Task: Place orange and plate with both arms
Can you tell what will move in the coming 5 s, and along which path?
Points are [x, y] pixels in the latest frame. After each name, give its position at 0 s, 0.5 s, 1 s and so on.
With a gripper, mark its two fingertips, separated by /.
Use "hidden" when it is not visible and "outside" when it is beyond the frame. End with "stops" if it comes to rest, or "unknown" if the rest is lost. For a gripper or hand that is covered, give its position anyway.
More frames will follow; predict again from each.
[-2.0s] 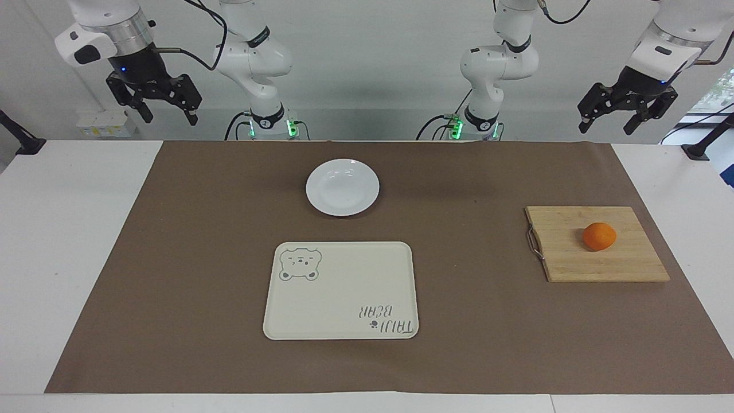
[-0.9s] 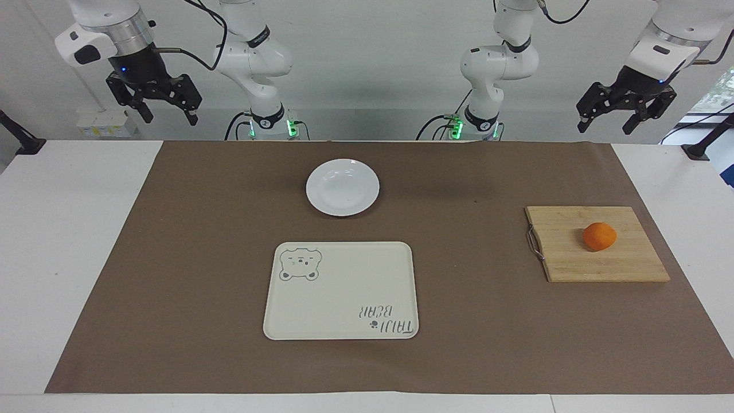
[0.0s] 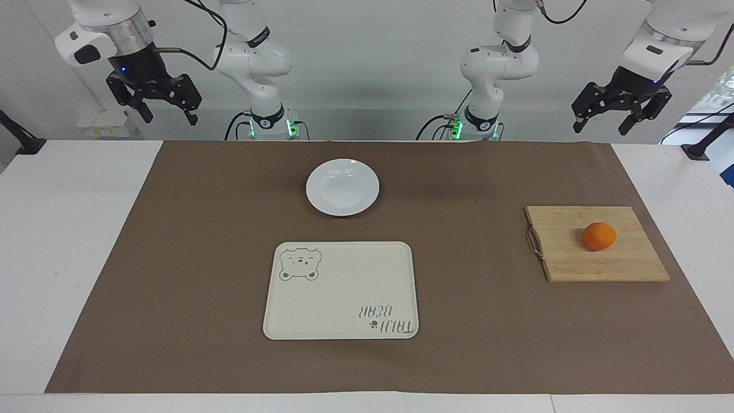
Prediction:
orange: [599, 236] [599, 236] [599, 236] [599, 236] [599, 236] [599, 236] [599, 236] [599, 236] [600, 236] [602, 236] [566, 235]
robot's left gripper: [580, 129]/[622, 131] [582, 131]/[624, 133] [584, 132]/[626, 134] [585, 140]/[626, 142] [598, 162]/[638, 163] [612, 183]/[649, 184] [604, 217]/[639, 218] [595, 232]/[628, 234] [588, 237]/[620, 239] [591, 238]/[617, 240] [557, 232]/[586, 238]

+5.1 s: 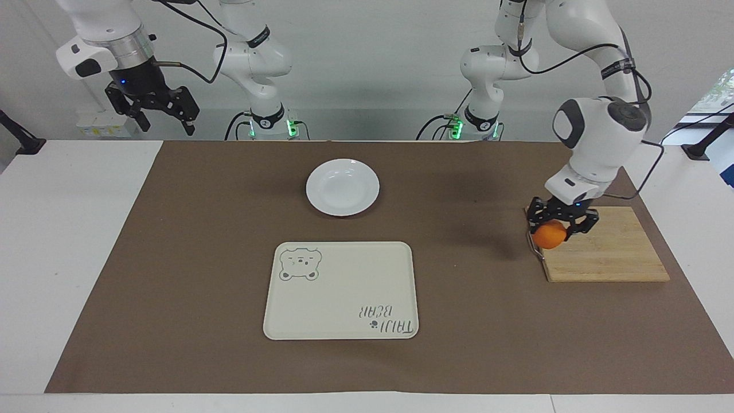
orange: [549, 234] [455, 221] [379, 196] [349, 182] [341, 184] stops
robot's left gripper: [532, 233]/[561, 239] [437, 221]/[464, 228] [358, 194]/[382, 200] [333, 178]/[356, 184] [326, 181]/[353, 187] [332, 182]/[361, 188] [386, 195]/[417, 199] [467, 191]/[503, 197] [538, 162]/[578, 167] [554, 149]/[596, 153] [552, 147]/[595, 152]
robot's right gripper: [148, 128]/[190, 132] [148, 128]/[190, 132] [148, 128]/[190, 132] [148, 128]/[190, 132] [148, 128]/[190, 132] [148, 128]/[190, 132] [148, 128]/[190, 131] [148, 128]/[190, 132] [149, 128]/[190, 132] [156, 129]/[196, 132] [178, 150]/[216, 150]

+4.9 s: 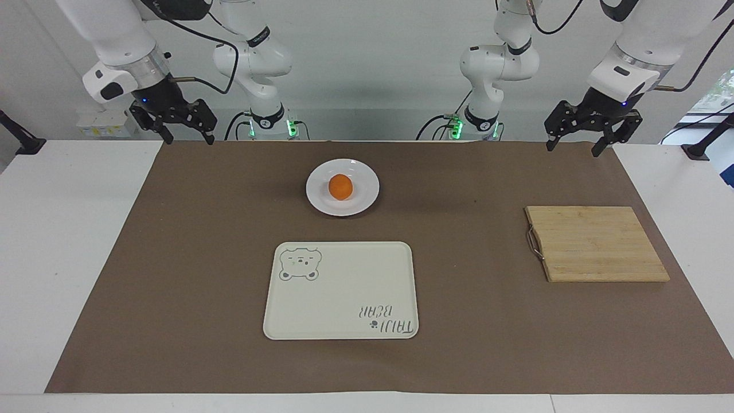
orange: [341, 187] [341, 187] [341, 187] [341, 187] [341, 187] [341, 187] [341, 187] [344, 188] [351, 194] [359, 209] [356, 238]
white plate: [343, 187] [343, 187] [343, 187] [343, 187] [343, 187] [343, 187] [343, 187] [346, 189] [350, 194] [351, 206] [339, 236]
robot's right gripper: [172, 141]/[210, 142] [217, 180]/[252, 175] [263, 193]/[290, 185] [287, 188]/[309, 179] [299, 191]/[318, 183] [305, 189]/[323, 182] [314, 188]/[320, 185] [318, 186]/[320, 186] [322, 192]/[323, 191] [321, 203]/[322, 202] [308, 230]/[310, 229]

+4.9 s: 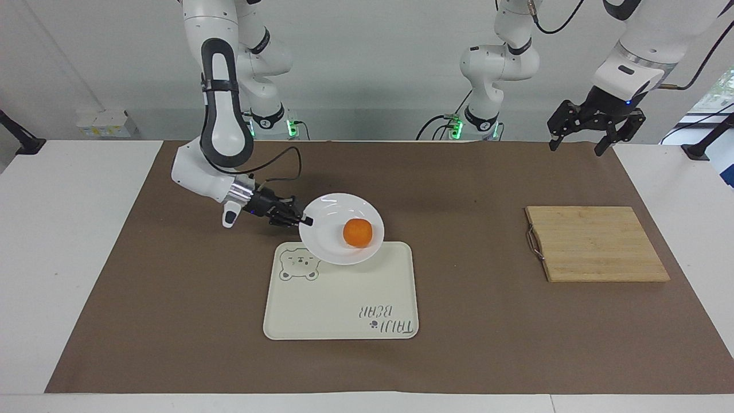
orange: [358, 233] [348, 264] [347, 299] [357, 301] [358, 299] [354, 300] [343, 298] stops
white plate: [342, 228] [327, 271] [336, 287] [344, 287] stops
robot's right gripper: [310, 225]/[312, 224] [294, 259]/[296, 259] [302, 281]/[303, 280] [312, 277]/[314, 277] [315, 274]/[316, 274] [299, 274]/[311, 272] [264, 271]/[291, 266] [215, 242]/[250, 237] [177, 188]/[216, 189] [153, 143]/[195, 144] [147, 104]/[190, 106]

